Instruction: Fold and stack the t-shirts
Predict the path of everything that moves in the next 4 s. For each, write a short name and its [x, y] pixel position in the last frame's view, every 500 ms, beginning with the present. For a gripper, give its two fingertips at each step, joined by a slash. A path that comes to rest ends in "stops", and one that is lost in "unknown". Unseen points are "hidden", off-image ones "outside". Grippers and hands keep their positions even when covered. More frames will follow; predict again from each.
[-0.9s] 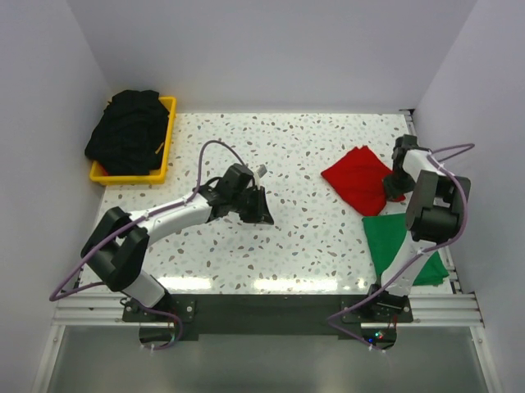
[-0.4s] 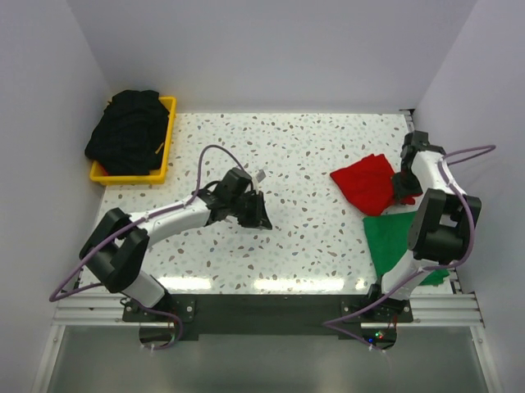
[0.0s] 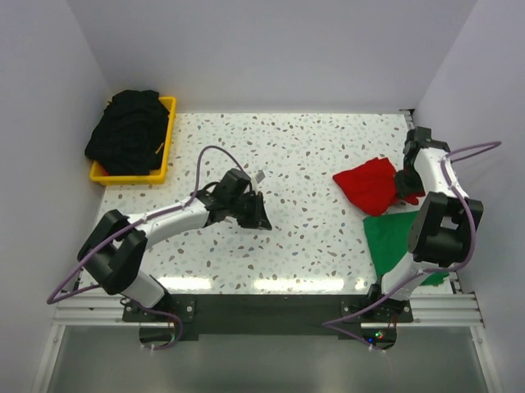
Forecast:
red t-shirt: [371, 186] [393, 202] [398, 208] [401, 207] [402, 207] [404, 237] [404, 248] stops
robot's left gripper: [269, 227]/[270, 227] [269, 229]/[269, 229] [271, 232]/[272, 232] [272, 233]/[272, 233] [271, 233]/[272, 233] [272, 239]/[273, 239] [274, 240]/[275, 240] [254, 213]/[256, 213] [241, 206]/[244, 206]
robot's right gripper: [400, 196]/[400, 196] [419, 191]/[419, 191] [425, 193]/[425, 193] [431, 190]/[431, 190] [432, 190]/[432, 190] [432, 191]/[445, 223] [398, 193]/[417, 219] [311, 198]/[337, 207] [280, 204]/[308, 207]

